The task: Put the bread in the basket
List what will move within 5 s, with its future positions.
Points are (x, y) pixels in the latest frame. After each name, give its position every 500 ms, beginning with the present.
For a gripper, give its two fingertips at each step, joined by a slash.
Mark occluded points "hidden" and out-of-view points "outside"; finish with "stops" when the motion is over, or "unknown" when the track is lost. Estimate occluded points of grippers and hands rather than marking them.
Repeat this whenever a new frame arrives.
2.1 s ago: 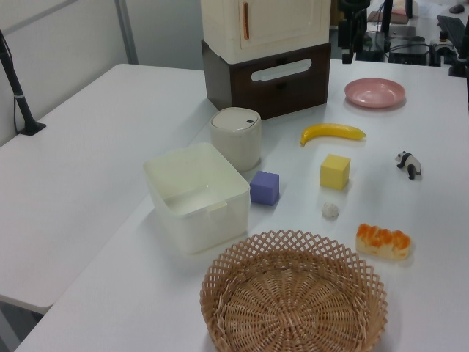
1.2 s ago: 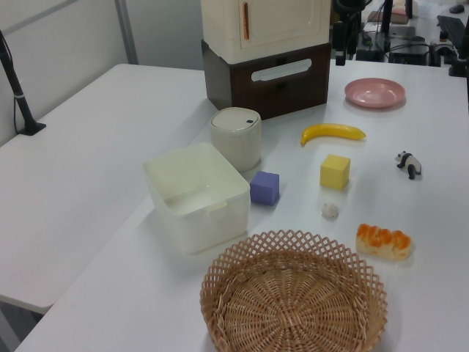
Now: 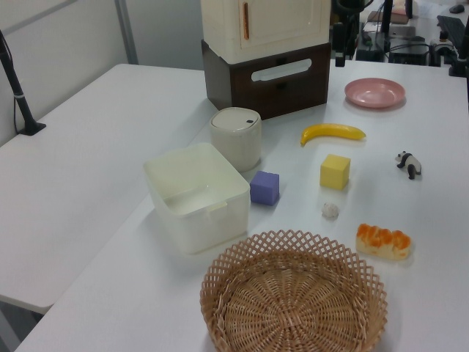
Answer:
gripper: (351, 56)/(342, 67) (349, 63)/(341, 74) (361, 71)/(356, 84) (385, 86)/(387, 100) (399, 106)/(405, 121) (391, 160)/(391, 182) (384, 197)/(381, 222) (389, 206)/(387, 231) (392, 217)/(392, 244) (390, 228)/(390, 255) (389, 235)/(389, 253)

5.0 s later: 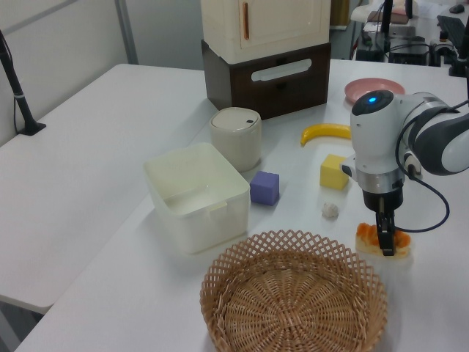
orange-topped bread roll: (383, 241) (382, 239) (383, 221) (385, 187) (368, 143) (354, 107) (347, 97) (344, 95) (334, 101) (325, 125) (328, 151)
gripper: (389, 235)/(389, 253) (388, 235)/(388, 250) (388, 220)/(388, 234) (393, 185)/(393, 199) (374, 142)/(372, 154) (360, 106)/(358, 115) (353, 96)/(351, 106) (351, 95)/(350, 105) (344, 97)/(343, 108) (327, 123)/(328, 134) (329, 144)/(332, 157)

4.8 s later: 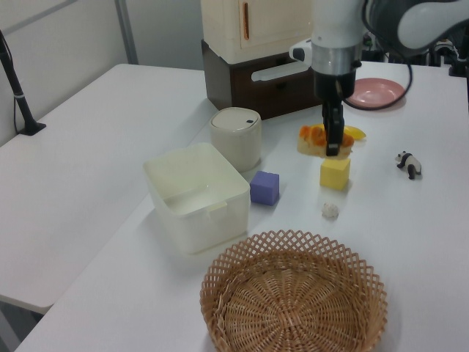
orange-topped bread roll: (325, 142) (332, 164) (339, 182) (337, 202) (327, 229) (319, 263) (312, 290) (311, 299) stops
gripper: (330, 141)/(332, 154) (332, 155)/(338, 170) (342, 178)/(351, 195) (339, 195)/(349, 213) (329, 222)/(338, 240) (319, 268)/(326, 288) (316, 277)/(324, 299) (315, 273)/(327, 311) (309, 264)/(320, 302) (314, 196)/(323, 228) (327, 137)/(337, 163)

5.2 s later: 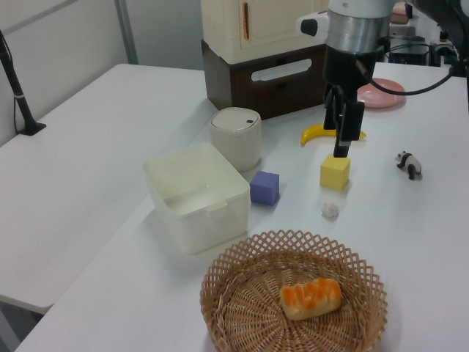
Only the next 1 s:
gripper: (330, 129)/(339, 154) (327, 110)/(328, 131) (336, 75)/(326, 91)

